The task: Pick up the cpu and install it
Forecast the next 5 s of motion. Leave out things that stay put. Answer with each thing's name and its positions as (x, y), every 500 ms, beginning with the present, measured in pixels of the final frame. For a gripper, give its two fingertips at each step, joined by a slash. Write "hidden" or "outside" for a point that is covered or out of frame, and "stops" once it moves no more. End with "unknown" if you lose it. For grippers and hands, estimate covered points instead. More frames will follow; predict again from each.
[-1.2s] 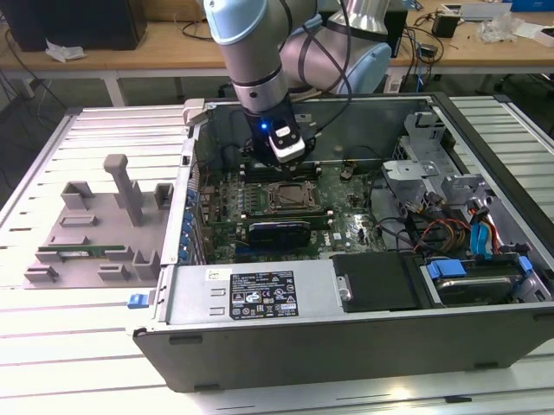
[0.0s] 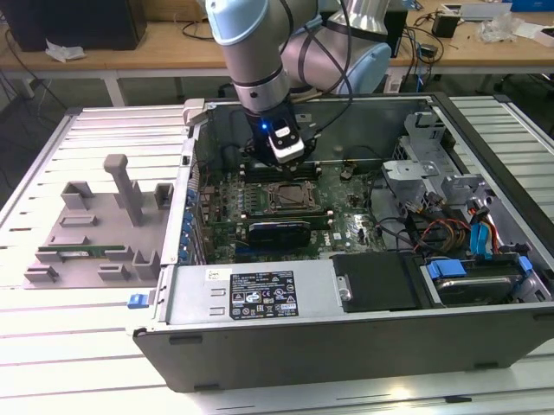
gripper: (292, 179)/(291, 179) (293, 180)/(293, 180) (294, 181)/(294, 181) (295, 181)/(295, 181) (295, 179)/(295, 179) (296, 170)/(296, 170) (296, 172)/(296, 172) (297, 176)/(296, 176) (294, 177)/(294, 177) (285, 178)/(285, 178) (277, 178)/(276, 178)

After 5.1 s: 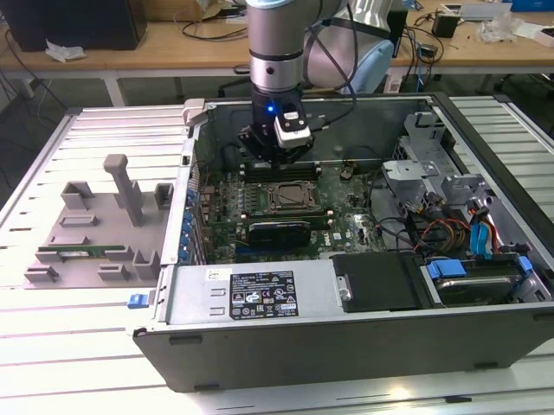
gripper: (276, 178)/(276, 178) (278, 178)/(277, 178) (285, 178)/(285, 178) (289, 178)/(289, 178) (290, 181)/(290, 181) (294, 185)/(294, 185) stops

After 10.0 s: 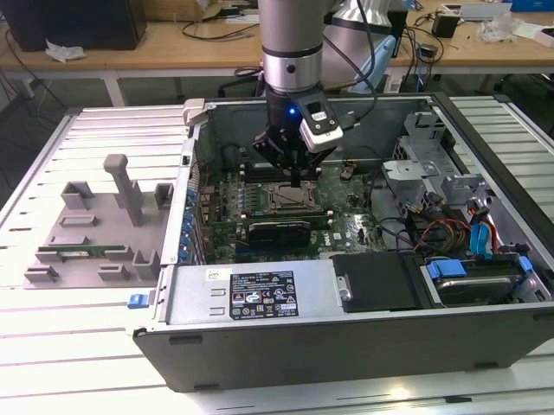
gripper: (297, 186)/(297, 186) (297, 189)/(297, 189) (297, 193)/(297, 193) (296, 195)/(296, 195) (295, 197)/(295, 197) (292, 199)/(292, 199) (291, 200)/(290, 200) (289, 201)/(289, 201) (284, 203)/(284, 203) (282, 202)/(282, 202) (280, 205)/(280, 205)

